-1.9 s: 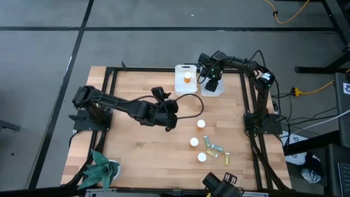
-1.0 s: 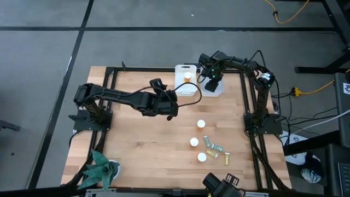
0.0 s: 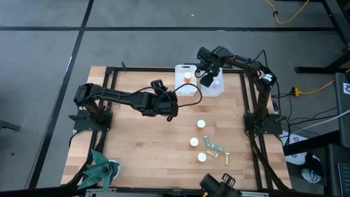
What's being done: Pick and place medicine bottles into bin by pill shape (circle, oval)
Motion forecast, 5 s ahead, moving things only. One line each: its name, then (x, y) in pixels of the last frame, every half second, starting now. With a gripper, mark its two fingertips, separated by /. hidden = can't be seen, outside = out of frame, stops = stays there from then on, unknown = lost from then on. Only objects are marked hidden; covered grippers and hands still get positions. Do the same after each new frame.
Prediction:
teal vial with white cap: (217, 148) (217, 148) (217, 148) (217, 148) hidden hidden hidden hidden hidden (212, 109) (217, 111)
robot's left gripper: (168, 88)/(170, 94) (169, 92)/(171, 99) (170, 95)/(172, 101) (170, 95)/(172, 102) (171, 95)/(173, 102) (171, 95)/(173, 102) (171, 95)/(174, 102) (171, 95)/(174, 102) (171, 95)/(174, 102) (169, 96)/(171, 102) (168, 96)/(171, 102)
robot's right gripper: (208, 83)/(211, 79) (205, 89)/(208, 83) (225, 106)/(228, 99) (223, 140)/(224, 134) (217, 152)/(217, 145) (214, 150)/(214, 144) (213, 149)/(213, 143) (212, 145)/(212, 142) (207, 131)/(208, 128) (212, 103)/(215, 100) (214, 110)/(217, 108)

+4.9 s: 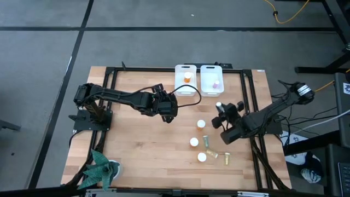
teal vial with white cap: (220, 108) (201, 123) (202, 120) (203, 120) (204, 121) (204, 122) (204, 122) (204, 122) (201, 124) (199, 127) (196, 130)
robot's left gripper: (168, 96)/(171, 102) (168, 96)/(171, 102) (169, 98)/(171, 105) (185, 116)/(186, 124) (196, 119)/(197, 126) (200, 118)/(202, 126) (202, 119)/(203, 126) (203, 120)/(204, 127) (202, 123)/(202, 125) (198, 127)/(199, 130) (195, 131)/(195, 134)
robot's right gripper: (216, 106)/(219, 104) (195, 125)/(195, 122) (197, 122)/(197, 118) (197, 123)/(197, 119) (199, 124)/(198, 120) (200, 126)/(199, 122) (201, 125)/(200, 121) (201, 126)/(200, 121) (200, 127)/(199, 122) (200, 131)/(197, 121) (198, 131)/(196, 122)

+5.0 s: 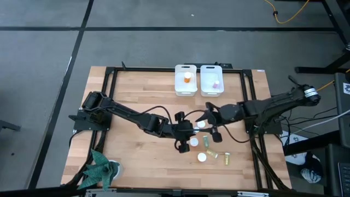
teal vial with white cap: (196, 130) (196, 130) (196, 129) (196, 128) (197, 127) (201, 117) hidden hidden hidden hidden hidden
robot's left gripper: (195, 131)/(195, 134) (195, 130)/(195, 132) (195, 130)/(195, 132) (194, 129)/(195, 132) (194, 127)/(195, 132) (188, 123)/(191, 131) (180, 118)/(180, 126) (173, 103)/(176, 111) (167, 98)/(171, 105) (164, 101)/(168, 107) (164, 101)/(168, 107)
robot's right gripper: (198, 131)/(196, 122) (202, 134)/(199, 125) (197, 135)/(193, 126) (195, 132)/(193, 124) (195, 130)/(194, 126) (201, 118)/(201, 114) (203, 91)/(205, 87) (207, 71)/(210, 69) (204, 74)/(207, 72) stops

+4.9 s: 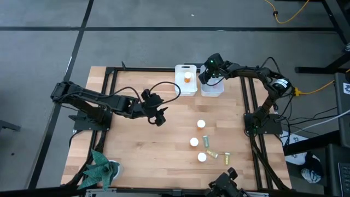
robot's right gripper: (203, 75)/(207, 72) (201, 76)/(205, 74) (202, 78)/(205, 75) (202, 79)/(206, 76) (205, 112)/(206, 107) (214, 135)/(216, 131) (209, 142)/(211, 138) (204, 142)/(207, 138) (207, 139)/(209, 135) (209, 119)/(211, 117) (207, 89)/(209, 88)

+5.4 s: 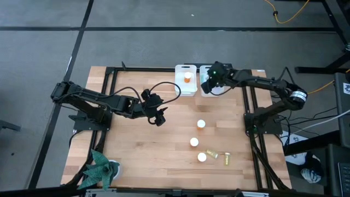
robot's right gripper: (207, 82)/(209, 81) (205, 86)/(210, 82) (212, 119)/(215, 114) (228, 150)/(231, 146) (226, 160)/(231, 156) (226, 162)/(231, 158) (226, 160)/(230, 156) (228, 145)/(231, 143) (221, 104)/(224, 102) (210, 86)/(212, 85) (209, 84)/(212, 82)

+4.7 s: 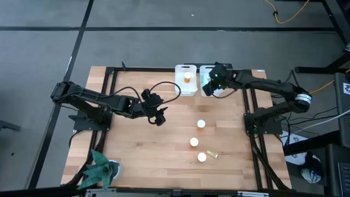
robot's right gripper: (209, 84)/(211, 83) (208, 84)/(211, 82) (206, 91)/(211, 88) (209, 127)/(210, 122) (214, 156)/(215, 149) (213, 157)/(214, 151) (214, 154)/(214, 149) (214, 121)/(215, 117) (215, 95)/(218, 92) (210, 83)/(212, 80) (209, 83)/(215, 79)

